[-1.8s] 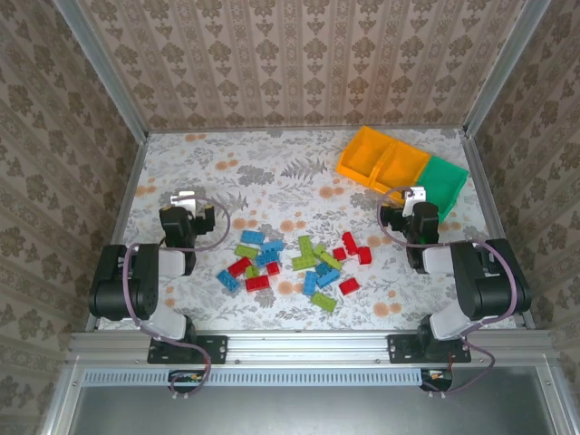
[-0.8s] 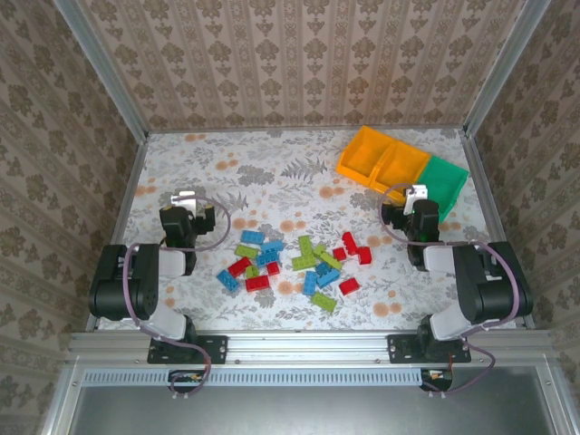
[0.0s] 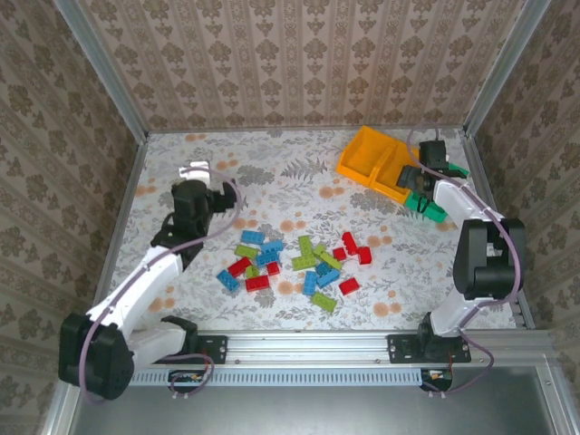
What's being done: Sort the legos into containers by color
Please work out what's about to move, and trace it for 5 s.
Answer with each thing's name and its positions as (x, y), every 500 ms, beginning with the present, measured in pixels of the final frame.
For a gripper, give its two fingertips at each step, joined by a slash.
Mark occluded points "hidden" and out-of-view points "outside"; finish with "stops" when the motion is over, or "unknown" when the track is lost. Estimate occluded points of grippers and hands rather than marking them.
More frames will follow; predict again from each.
row of orange and green bins: (401, 172) (398, 173) (355, 179) (334, 186) stops
red lego brick: (364, 255) (364, 255) (364, 255) (364, 255) hidden hidden hidden hidden hidden (365, 188) hidden
robot's left gripper: (189, 182)/(224, 180) (199, 223)/(233, 222) (199, 239)/(232, 236) (203, 243)/(236, 240) (218, 246)/(251, 248) (223, 242)/(256, 245) (225, 243)/(257, 247) (225, 243)/(258, 247) (230, 244)/(262, 250) (231, 246)/(264, 252) (238, 236)/(270, 240)
robot's right gripper: (407, 180)/(434, 190) (406, 184)/(421, 188) (371, 189)/(378, 190) (345, 193)/(364, 193) (360, 212)/(386, 212) (361, 254)/(382, 253) (355, 259)/(372, 256) (365, 237)/(374, 236) (366, 182)/(374, 183) (364, 181)/(377, 183) (360, 187)/(383, 191)

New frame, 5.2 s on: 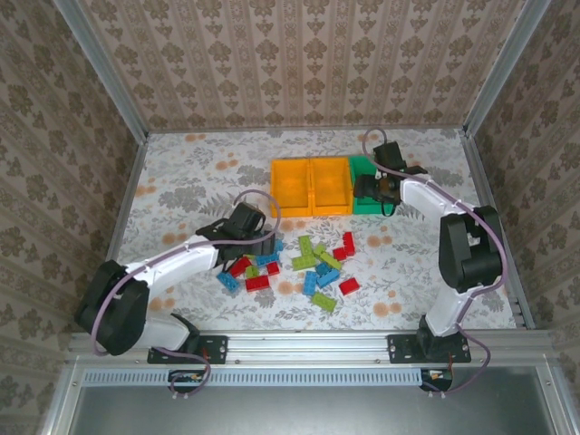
long red lego brick: (349, 243) (349, 243) (349, 243) (349, 243) (352, 243) (354, 244) hidden hidden (375, 195) hidden hidden
robot's left gripper: (235, 237)/(266, 240) (238, 236)/(265, 238) (241, 235)/(265, 237) (245, 233)/(263, 236) (251, 194)/(270, 197) (276, 185)/(293, 188) (277, 185)/(300, 188) (274, 193)/(303, 200) (264, 215)/(293, 225) (248, 230)/(279, 234) (258, 243)/(287, 245)
robot's right gripper: (360, 191)/(383, 195) (352, 202)/(376, 204) (352, 219)/(377, 220) (342, 238)/(364, 237) (346, 245)/(361, 244) (352, 243)/(359, 242) (362, 224)/(369, 224) (373, 176)/(381, 176) (368, 183)/(385, 183) (364, 191)/(387, 192) (363, 195)/(387, 196)

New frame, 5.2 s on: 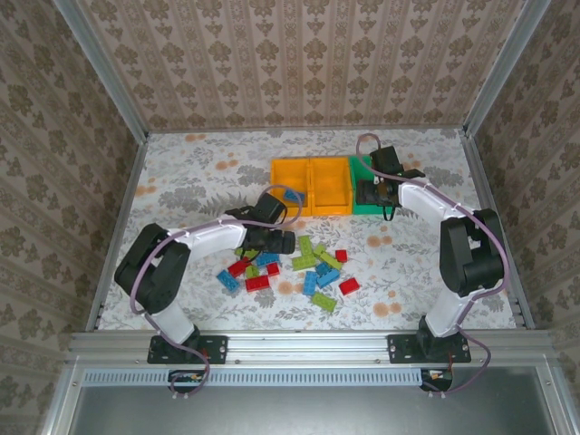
blue lego brick: hidden hidden (272, 248) hidden hidden (241, 256) (238, 256) (238, 256) hidden hidden hidden
blue lego brick: (267, 258) (267, 258) (267, 258) (267, 258) (269, 267) (270, 274) stops
small red lego brick: (273, 268) (273, 269) (273, 269) (273, 269) (281, 287) (289, 301) stops
long red lego brick: (239, 266) (239, 266) (239, 266) (239, 266) (234, 267) (229, 268) (227, 269) stops
blue lego brick: (227, 280) (227, 280) (227, 280) (227, 280) (221, 289) (216, 295) stops
robot's left gripper: (259, 244)/(287, 246) (266, 243)/(289, 245) (264, 241)/(290, 243) (266, 245)/(289, 247) (270, 243)/(291, 245) (275, 237)/(289, 240) (264, 235)/(284, 238) (229, 252)/(249, 253) (231, 257)/(247, 258) (238, 256)/(245, 257) (268, 199)/(274, 200)
robot's right gripper: (364, 196)/(387, 198) (364, 196)/(388, 197) (364, 196)/(388, 197) (364, 197)/(388, 199) (365, 196)/(389, 197) (365, 197)/(389, 198) (365, 197)/(389, 198) (363, 198)/(387, 199) (364, 197)/(387, 199) (365, 208)/(389, 210) (353, 230)/(377, 229)

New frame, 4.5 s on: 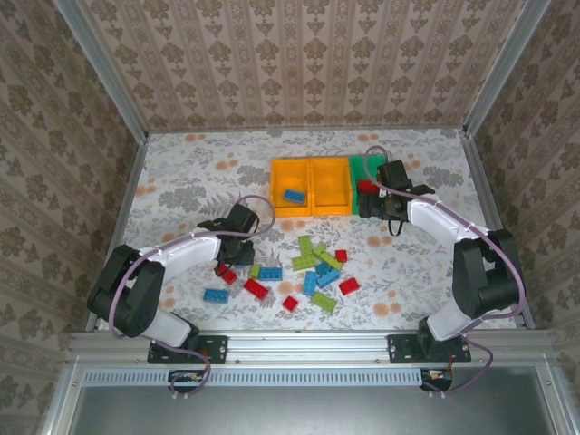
robot's left gripper: (238, 256)/(245, 256) (268, 198)/(275, 199) (286, 191)/(295, 192) (281, 194)/(300, 197) (276, 203)/(297, 207) (269, 214)/(290, 218) (261, 214)/(282, 219) (231, 222)/(257, 223) (200, 238)/(231, 234) (200, 243)/(230, 237) (205, 235)/(235, 232)
robot's right gripper: (365, 209)/(389, 210) (353, 230)/(377, 230) (352, 239)/(375, 240) (343, 249)/(364, 249) (337, 257)/(357, 256) (343, 252)/(362, 252) (342, 253)/(361, 253) (348, 248)/(356, 248) (363, 184)/(372, 185) (363, 188)/(377, 189) (359, 185)/(380, 187)

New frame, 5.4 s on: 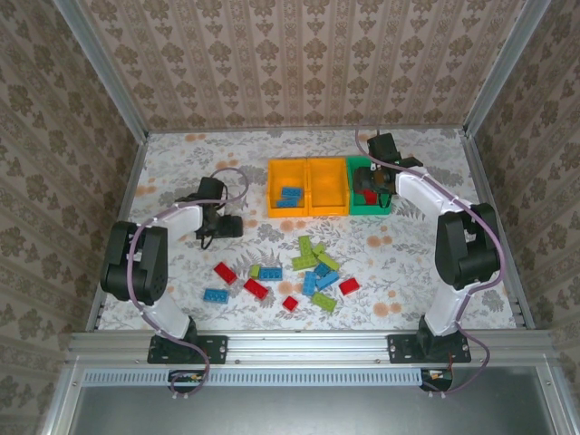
row of orange and green bins: (329, 186) (329, 186) (329, 186) (329, 186) (328, 185) (326, 184) (328, 178) (334, 175) (337, 177) (330, 182) (318, 189)
blue lego brick: (292, 192) (292, 192) (292, 192) (292, 192) (291, 192) (290, 192) (292, 184) (297, 176) (300, 177) (292, 183) (279, 193)
blue lego brick: (286, 202) (286, 202) (286, 202) (286, 202) (286, 202) (285, 203) (287, 193) (291, 184) (294, 185) (286, 191) (275, 200)
lime green lego brick: hidden (237, 222) (259, 217) hidden hidden hidden hidden hidden hidden hidden hidden
robot's left gripper: (211, 233)/(235, 232) (219, 228)/(233, 227) (220, 226)/(240, 225) (242, 218)/(268, 222) (244, 218)/(270, 222) (245, 214)/(271, 218) (245, 214)/(271, 218) (248, 216)/(274, 221) (250, 217)/(271, 221) (252, 217)/(269, 221) (270, 199)/(289, 204)
robot's right gripper: (360, 182)/(381, 184) (361, 186)/(383, 188) (362, 188)/(384, 190) (363, 188)/(384, 190) (388, 185)/(404, 188) (382, 182)/(397, 185) (384, 184)/(389, 185) (394, 188)/(397, 189) (394, 189)/(397, 190) (392, 191)/(396, 191) (373, 198)/(377, 198)

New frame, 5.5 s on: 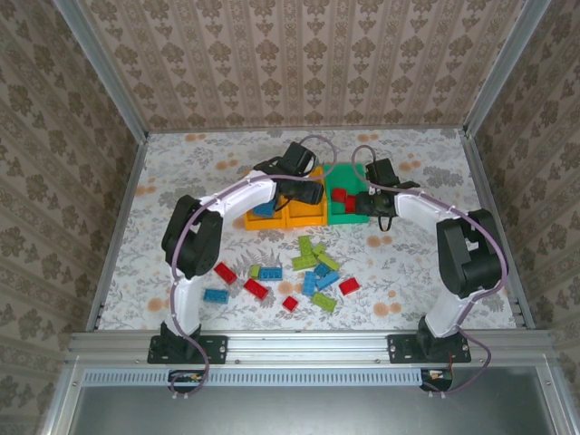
narrow lime green lego brick: (328, 261) (328, 261) (328, 261) (330, 261) (326, 244) (321, 223) (306, 203) (311, 205) stops
robot's left gripper: (296, 190)/(315, 195) (287, 192)/(316, 200) (249, 208)/(280, 211) (234, 227)/(264, 228) (234, 229)/(264, 229) (232, 234)/(263, 234) (241, 244)/(271, 248) (271, 244)/(295, 262) (287, 252)/(303, 274) (297, 253)/(307, 269) (301, 252)/(306, 259)
robot's right gripper: (361, 207)/(375, 207) (338, 222)/(357, 217) (320, 260)/(335, 248) (325, 261)/(334, 253) (329, 254)/(333, 251) (323, 224)/(327, 222) (308, 197)/(311, 195) (304, 196)/(318, 192) (310, 192)/(334, 187) (347, 200)/(373, 199) (357, 213)/(383, 213)

